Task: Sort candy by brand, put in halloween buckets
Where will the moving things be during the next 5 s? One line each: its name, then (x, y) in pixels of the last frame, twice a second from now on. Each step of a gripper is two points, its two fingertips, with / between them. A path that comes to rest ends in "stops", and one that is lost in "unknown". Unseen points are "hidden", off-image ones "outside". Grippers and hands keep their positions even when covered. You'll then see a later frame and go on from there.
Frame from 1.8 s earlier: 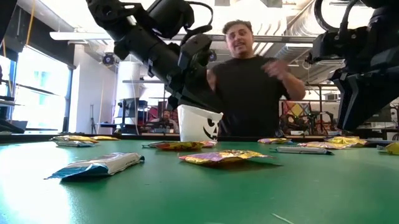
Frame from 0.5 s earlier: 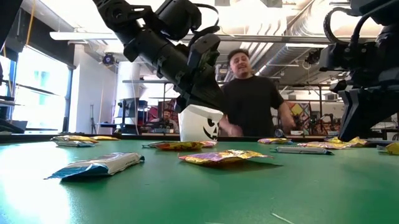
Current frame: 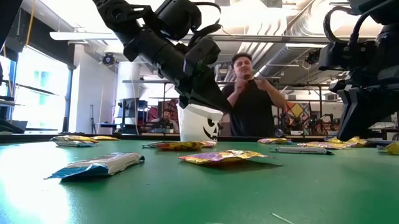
white and teal candy bar: (302, 151) (302, 151) (302, 151) (300, 150) (299, 150) (295, 150) (285, 143) (279, 140) (275, 139) (275, 141) (276, 145)
robot's left gripper: (230, 109)/(230, 109) (233, 106)/(233, 106) (248, 124)/(248, 124) (257, 146)/(257, 146) (256, 146)/(256, 146) (256, 146)/(257, 146) (256, 146)/(256, 146) (256, 147)/(256, 147) (256, 146)/(257, 146) (256, 147)/(256, 147) (253, 148)/(253, 148)
robot's right gripper: (342, 140)/(342, 140) (334, 140)/(333, 140) (339, 144)/(330, 139) (332, 154)/(318, 145) (317, 146)/(304, 135) (331, 153)/(314, 141) (304, 150)/(290, 138) (292, 142)/(280, 130) (283, 138)/(277, 132) (282, 136)/(281, 134) (296, 152)/(296, 151)

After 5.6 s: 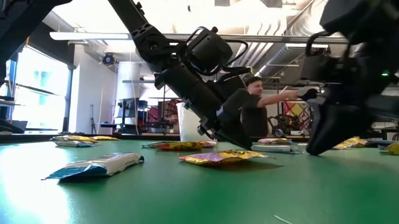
robot's right gripper: (315, 157)/(313, 155) (314, 142)/(298, 129) (304, 142)/(290, 129) (305, 142)/(291, 129) (307, 145)/(291, 131) (303, 153)/(284, 136) (298, 145)/(280, 128) (297, 146)/(279, 129) (298, 146)/(280, 130) (293, 146)/(276, 129) (303, 149)/(283, 133)

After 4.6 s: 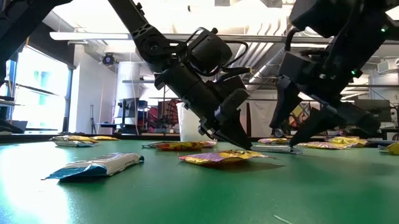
white and teal candy bar: (277, 149) (277, 149) (276, 143) (276, 138) (269, 133) (269, 126) (296, 98) (335, 71) (365, 45) hidden hidden
robot's left gripper: (249, 150)/(249, 150) (249, 151)/(249, 150) (250, 150)/(250, 150) (252, 151)/(252, 151) (252, 151)/(252, 151) (244, 134)/(246, 134) (244, 127)/(248, 128) stops
robot's right gripper: (290, 145)/(273, 129) (309, 150)/(288, 133) (295, 159)/(276, 140) (281, 145)/(266, 125) (272, 135)/(269, 131) (272, 126)/(272, 125) (295, 99)/(294, 99) (333, 71)/(332, 71) outside outside outside

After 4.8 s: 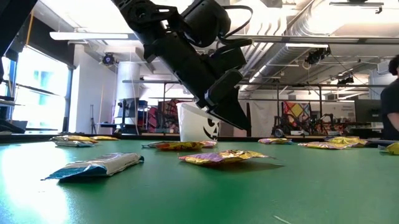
robot's left gripper: (245, 127)/(249, 127) (243, 129)/(246, 130) (241, 130)/(245, 131) (240, 131)/(244, 132) (239, 132)/(243, 133) (239, 132)/(243, 133) (237, 134)/(241, 135) (237, 134)/(240, 135) (236, 135)/(239, 136) (234, 136)/(238, 137) (227, 141)/(230, 143)
robot's right gripper: outside outside outside outside outside outside outside outside outside outside (392, 19)/(392, 19)

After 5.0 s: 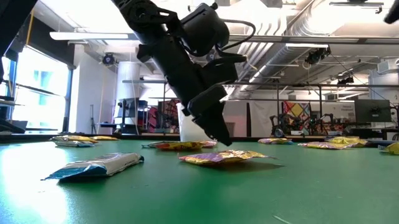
white and teal candy bar: (161, 145) (161, 145) (161, 145) (161, 145) (167, 147) (181, 148) (184, 148) (181, 149) (181, 149) (183, 149) (186, 149)
yellow candy packet: (178, 146) (175, 146) (175, 146) (175, 146) (185, 146) (201, 147) (208, 147) (227, 146) (232, 146) stops
robot's left gripper: (227, 141)/(230, 143) (205, 134)/(206, 135) (162, 127)/(161, 128) (160, 138)/(160, 139) (163, 148)/(163, 149) (170, 146)/(169, 147) (161, 146)/(161, 146) (161, 147)/(161, 147) (164, 147)/(164, 147) (173, 150)/(173, 150) (184, 118)/(184, 118)
robot's right gripper: (392, 19)/(392, 19) (328, 31)/(328, 31) (291, 70)/(291, 70) (276, 79)/(276, 79) (280, 79)/(280, 79) (256, 104)/(256, 104) (209, 137)/(209, 137) (234, 141)/(234, 141) (253, 116)/(253, 116) (240, 117)/(240, 117) (242, 119)/(242, 119)

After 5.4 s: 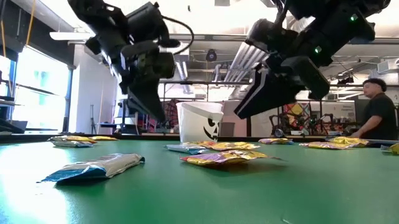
white and teal candy bar: (186, 149) (186, 149) (186, 149) (187, 149) (188, 149) (187, 146) (187, 140) (187, 135) (201, 114) (234, 85) (324, 42)
robot's left gripper: (163, 120)/(163, 120) (157, 134)/(157, 133) (163, 146)/(163, 146) (169, 149)/(169, 149) (170, 153)/(170, 153) (169, 155)/(169, 155) (169, 155)/(169, 155) (169, 155)/(169, 155) (172, 143)/(173, 141) (182, 110)/(183, 106) (183, 108)/(183, 104)
robot's right gripper: (239, 116)/(237, 114) (225, 110)/(222, 106) (205, 138)/(198, 124) (210, 147)/(199, 128) (208, 152)/(195, 132) (203, 150)/(192, 130) (200, 147)/(190, 127) (194, 140)/(190, 131) (196, 128)/(195, 126) (236, 80)/(235, 78) (321, 26)/(319, 26)

